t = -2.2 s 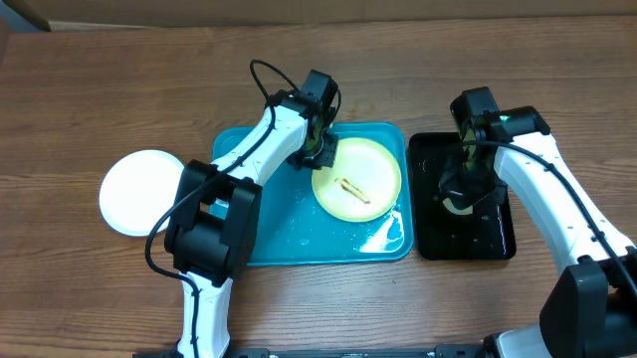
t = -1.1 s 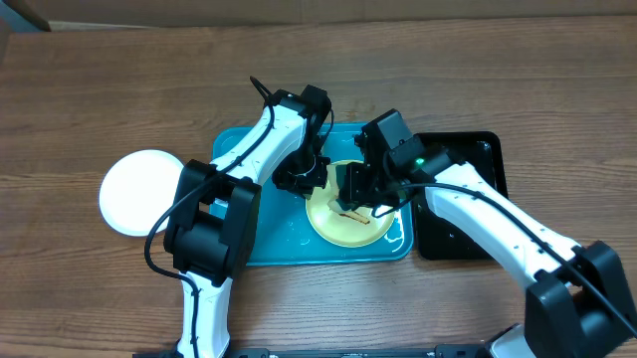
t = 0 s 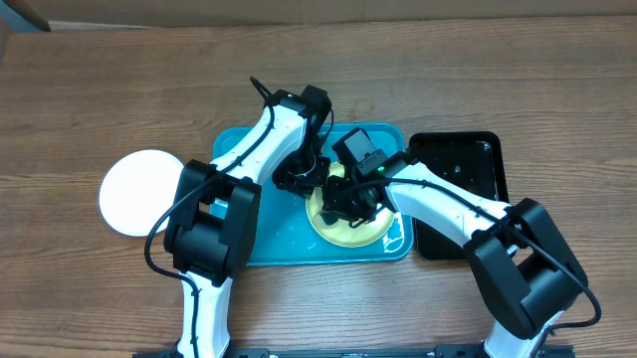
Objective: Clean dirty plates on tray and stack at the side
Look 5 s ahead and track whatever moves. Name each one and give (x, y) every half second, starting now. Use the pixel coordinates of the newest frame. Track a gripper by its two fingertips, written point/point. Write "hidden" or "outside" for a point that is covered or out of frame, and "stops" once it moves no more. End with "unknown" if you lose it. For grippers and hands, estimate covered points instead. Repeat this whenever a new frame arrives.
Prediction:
yellow plate: (350, 203) (354, 203) (356, 200) (353, 198) (334, 197) (304, 190) (274, 183) stops
green and yellow sponge: (335, 205) (362, 214) (384, 204) (406, 186) (433, 180) (450, 187) (466, 195) (462, 201) (454, 207) (450, 215) (459, 211)
robot's left gripper: (308, 197)/(308, 197) (311, 199)/(311, 199) (312, 200)/(312, 200) (309, 201)/(310, 201) (285, 180)/(285, 180) (242, 158)/(242, 158) (229, 167)/(250, 166) (223, 185)/(246, 177) (234, 209)/(255, 202) stops
robot's right gripper: (331, 212)/(331, 212) (367, 225)/(367, 225) (395, 213)/(395, 214) (409, 195)/(409, 195) (471, 174)/(471, 174) (479, 194)/(479, 194) (476, 200)/(477, 200) (456, 200)/(456, 200) (466, 225)/(466, 225) (462, 231)/(462, 231) (446, 227)/(446, 227)

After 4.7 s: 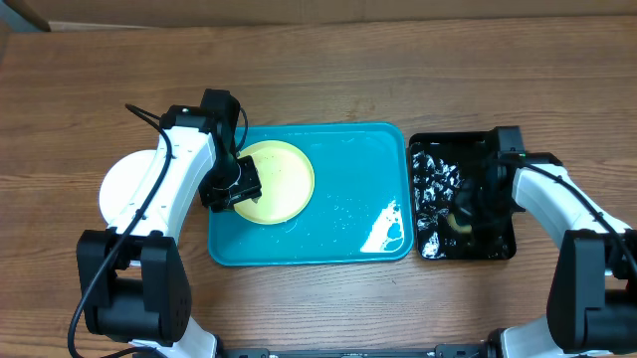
yellow plate: (270, 182) (270, 182) (270, 182) (270, 182) (270, 183) (276, 189) (282, 195) (269, 182) (249, 173) (253, 167) (256, 164)
robot's left gripper: (235, 209)/(255, 201) (235, 208)/(256, 201) (234, 209)/(256, 201) (233, 211)/(258, 201) (231, 215)/(257, 203) (239, 217)/(251, 210) (245, 219)/(245, 219) (231, 201)/(232, 201) (204, 189)/(204, 189) (213, 173)/(213, 173) (229, 159)/(229, 159)
robot's right gripper: (463, 215)/(463, 216) (460, 223)/(462, 224) (453, 209)/(466, 213) (453, 202)/(474, 208) stops

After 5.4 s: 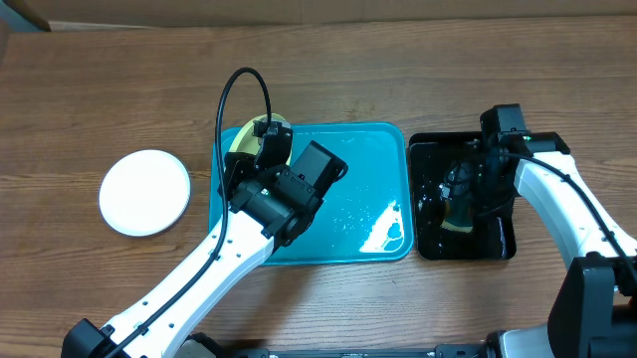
yellow plate: (258, 161) (239, 167) (175, 182) (145, 190) stops
robot's left gripper: (227, 157)/(227, 157) (203, 166)/(203, 166) (117, 204)/(118, 204) (99, 229)/(120, 204) (135, 191)/(175, 166) (162, 215)/(212, 198) (137, 237)/(201, 229) (144, 261)/(208, 253) (147, 266)/(209, 258) stops
robot's right gripper: (446, 197)/(483, 208) (441, 197)/(487, 211) (441, 198)/(488, 213) (441, 199)/(488, 213) (435, 169)/(481, 179) (435, 160)/(483, 169) (455, 184)/(507, 188) (463, 191)/(516, 194) (459, 189)/(512, 194) (472, 177)/(527, 176) (479, 190)/(536, 178)

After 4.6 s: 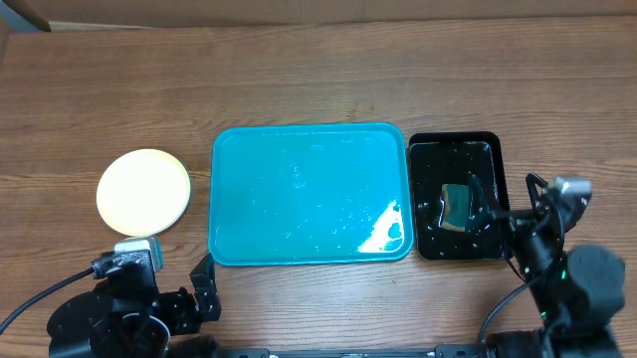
robot's left gripper: (147, 266)/(210, 258) (147, 266)/(210, 258) (147, 266)/(210, 258) (147, 266)/(210, 258) (147, 266)/(210, 258) (148, 263)/(211, 257) (186, 230)/(242, 238) (190, 199)/(244, 207) (196, 208)/(247, 214) stops
robot's right gripper: (472, 179)/(527, 177) (478, 193)/(534, 182) (454, 206)/(505, 199) stops

